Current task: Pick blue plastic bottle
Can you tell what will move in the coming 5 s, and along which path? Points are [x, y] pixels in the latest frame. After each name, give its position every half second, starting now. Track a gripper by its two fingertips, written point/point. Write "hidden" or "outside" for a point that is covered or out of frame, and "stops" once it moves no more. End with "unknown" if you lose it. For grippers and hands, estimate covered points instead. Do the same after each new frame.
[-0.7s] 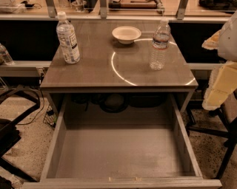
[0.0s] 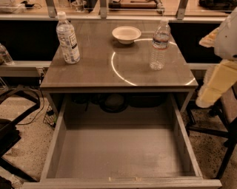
robot gripper: [200, 104]/[200, 43] [173, 99]/[187, 43] [147, 93]/[173, 43] [139, 80]/[170, 33] [131, 68]/[167, 24] [115, 58]/[153, 19] [92, 57]/[128, 23] [76, 56]/[112, 27] [65, 53]/[100, 27] [54, 49]/[88, 26] [51, 44]/[77, 25]

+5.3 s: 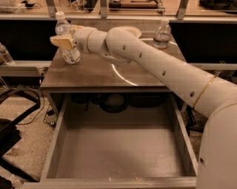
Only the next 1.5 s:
plastic bottle with blue and white label: [67, 40] [64, 40] [60, 42] [60, 36]
robot gripper: [51, 39]/[68, 26] [52, 38]/[65, 28] [50, 39]/[62, 29] [48, 34]/[61, 24]

